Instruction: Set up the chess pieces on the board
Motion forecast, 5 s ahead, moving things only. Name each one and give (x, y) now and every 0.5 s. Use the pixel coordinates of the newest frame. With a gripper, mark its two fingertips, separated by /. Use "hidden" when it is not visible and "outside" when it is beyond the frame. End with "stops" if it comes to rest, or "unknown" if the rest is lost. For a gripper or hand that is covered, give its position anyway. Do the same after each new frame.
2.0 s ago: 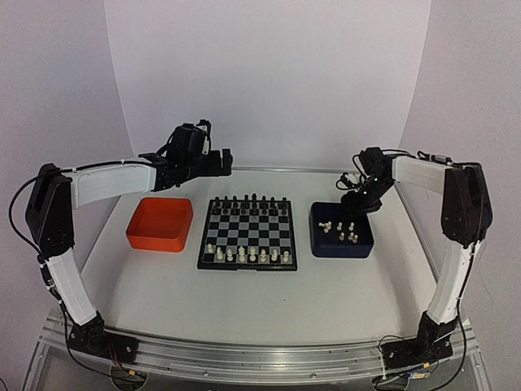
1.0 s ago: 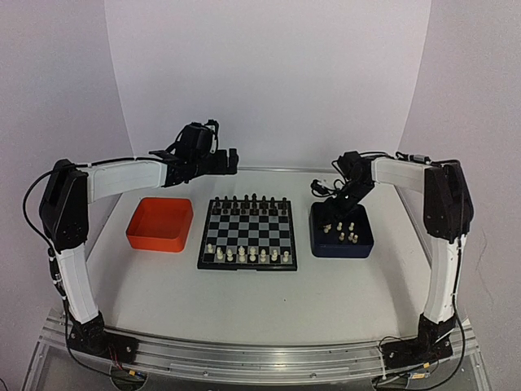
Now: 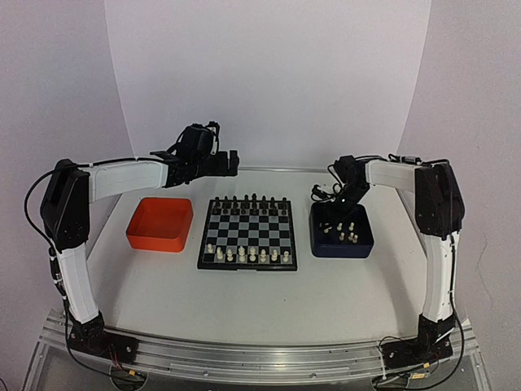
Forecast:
white rook: (322, 225) (325, 221) (328, 216) (316, 216) (301, 220) (294, 219) (293, 220) (291, 221) (286, 209) (280, 189) (273, 183)
robot's left gripper: (207, 162)/(237, 162) (209, 163)/(238, 162) (219, 167)/(247, 168) (259, 183)/(273, 194) (285, 207)/(291, 223) (287, 212)/(290, 223) (288, 220)/(288, 224) (289, 221)/(289, 224) (286, 220)/(287, 222) (279, 192)/(280, 194) (273, 190)/(274, 192)
robot's right gripper: (324, 227)/(329, 224) (325, 227)/(326, 227) (329, 214)/(331, 213) (317, 209)/(318, 208) (301, 215)/(302, 214) (294, 217)/(295, 217) (293, 214)/(293, 214) (292, 213)/(293, 213) (288, 210)/(293, 207) (287, 191)/(291, 185) (279, 176)/(283, 173)

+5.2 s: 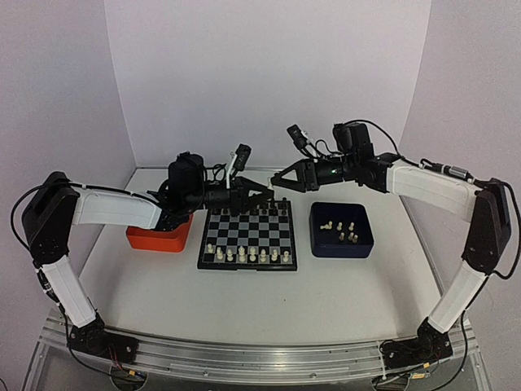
white rook: (270, 183) (269, 179) (267, 174) (266, 188) (271, 193) (273, 195) hidden hidden hidden hidden hidden
robot's left gripper: (271, 191)/(272, 193) (270, 185)/(271, 187) (269, 182)/(270, 184) (257, 164)/(269, 177) (244, 151)/(267, 150) (253, 193)/(268, 192) (264, 194)/(273, 192) (270, 199)/(272, 198) (270, 195)/(270, 195) (263, 195)/(270, 194) (266, 202)/(269, 201)
robot's right gripper: (272, 181)/(276, 179) (266, 179)/(267, 177) (265, 175)/(265, 175) (264, 185)/(264, 185) (272, 198)/(272, 197) (272, 198)/(272, 196) (270, 199)/(270, 198) (271, 202)/(271, 200) (271, 199)/(271, 197) (265, 199)/(266, 197) (265, 204)/(266, 202)

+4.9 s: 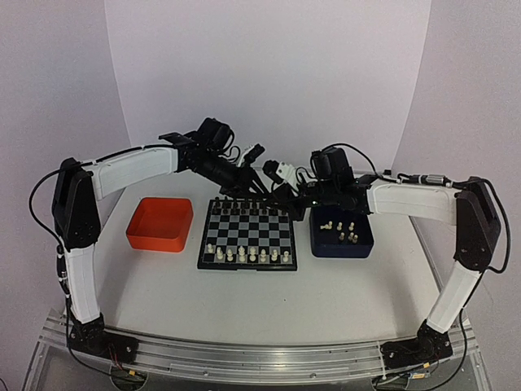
white rook: hidden hidden (253, 191) (222, 216) (196, 237) (198, 242) (200, 247) (200, 250) (201, 255) stops
robot's left gripper: (265, 199)/(269, 198) (266, 205)/(266, 205) (227, 191)/(250, 189) (154, 194)/(185, 183) (144, 204)/(174, 192) (143, 203)/(173, 191) (144, 203)/(174, 193) (145, 203)/(175, 192) (145, 204)/(176, 194) (147, 204)/(177, 195) (165, 219)/(193, 214)
robot's right gripper: (264, 202)/(265, 201) (266, 208)/(266, 207) (253, 195)/(254, 194) (212, 214)/(212, 213) (197, 240)/(197, 239) (198, 246)/(199, 244) (200, 252)/(201, 250) (200, 252)/(200, 249) (199, 253)/(200, 249) (195, 245)/(196, 238) (222, 202)/(239, 188)

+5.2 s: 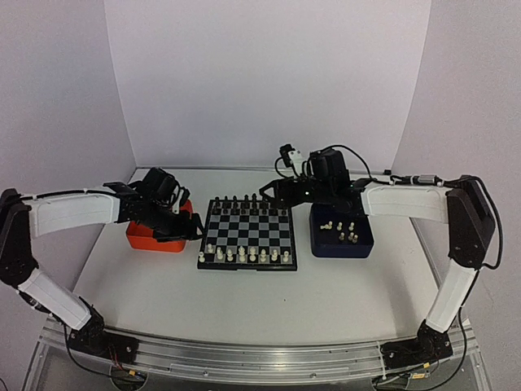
white pawn: (351, 226) (351, 226) (351, 226) (351, 226) (351, 226) (351, 226) (351, 226) (351, 226) (351, 226) (350, 213) (331, 202)
robot's left gripper: (182, 237)/(205, 235) (201, 249)/(213, 250) (205, 255)/(212, 256) (207, 251)/(213, 251) (197, 239)/(217, 240) (179, 180)/(212, 176) (179, 177)/(212, 169) (186, 188)/(218, 182) (189, 191)/(221, 186) stops
robot's right gripper: (260, 192)/(281, 186) (285, 193)/(308, 189) (290, 197)/(314, 192) (295, 195)/(319, 190) (304, 194)/(329, 189) (337, 202)/(362, 201) (340, 215)/(353, 215) (344, 223)/(356, 222) (351, 224)/(355, 223) (354, 222)/(355, 222) (328, 200)/(329, 200)

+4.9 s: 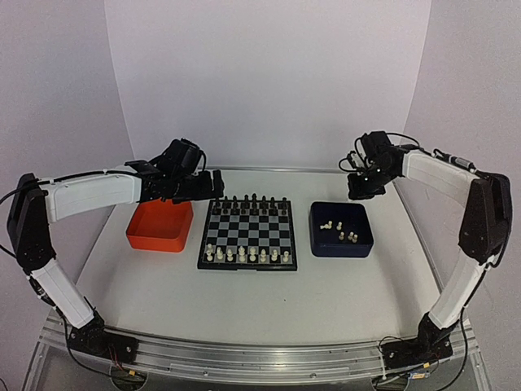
white pawn: (350, 200) (302, 227) (288, 243) stops
white pawn: (339, 226) (339, 226) (339, 226) (339, 226) (339, 226) (339, 226) (338, 226) (317, 227) (295, 228) (275, 230) (275, 243)
robot's left gripper: (191, 192)/(223, 187) (192, 195)/(224, 190) (193, 199)/(224, 195) (193, 200)/(224, 196) (194, 200)/(225, 196) (194, 199)/(225, 195) (196, 199)/(227, 194) (196, 200)/(227, 196) stops
robot's right gripper: (350, 196)/(351, 196) (291, 229)/(291, 228) (286, 242)/(287, 242) (285, 247)/(290, 243) (282, 236)/(295, 228) (330, 212)/(353, 210) (336, 229)/(349, 228) (339, 225)/(340, 225) (336, 199)/(337, 199) (275, 227)/(276, 227) (274, 241)/(275, 240)

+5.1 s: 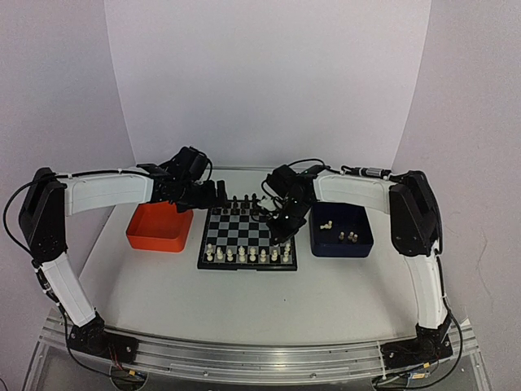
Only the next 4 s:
white pawn: (330, 225) (330, 225) (330, 225) (330, 225) (330, 225) (330, 225) (333, 224) (333, 212) (324, 192)
white pawn: (324, 227) (324, 227) (324, 227) (324, 227) (324, 227) (324, 227) (329, 226) (337, 226) (339, 225)
robot's left gripper: (195, 203)/(225, 198) (195, 204)/(226, 199) (195, 204)/(225, 199) (195, 204)/(225, 198) (195, 202)/(225, 197) (195, 203)/(226, 197) (196, 203)/(227, 197) (198, 202)/(228, 197) (216, 193)/(243, 190)
robot's right gripper: (275, 242)/(276, 241) (275, 248)/(276, 247) (270, 250)/(277, 245) (270, 230)/(283, 221) (322, 208)/(341, 204) (327, 224)/(336, 222) (331, 221)/(332, 221) (341, 208)/(342, 208) (309, 193)/(310, 193)

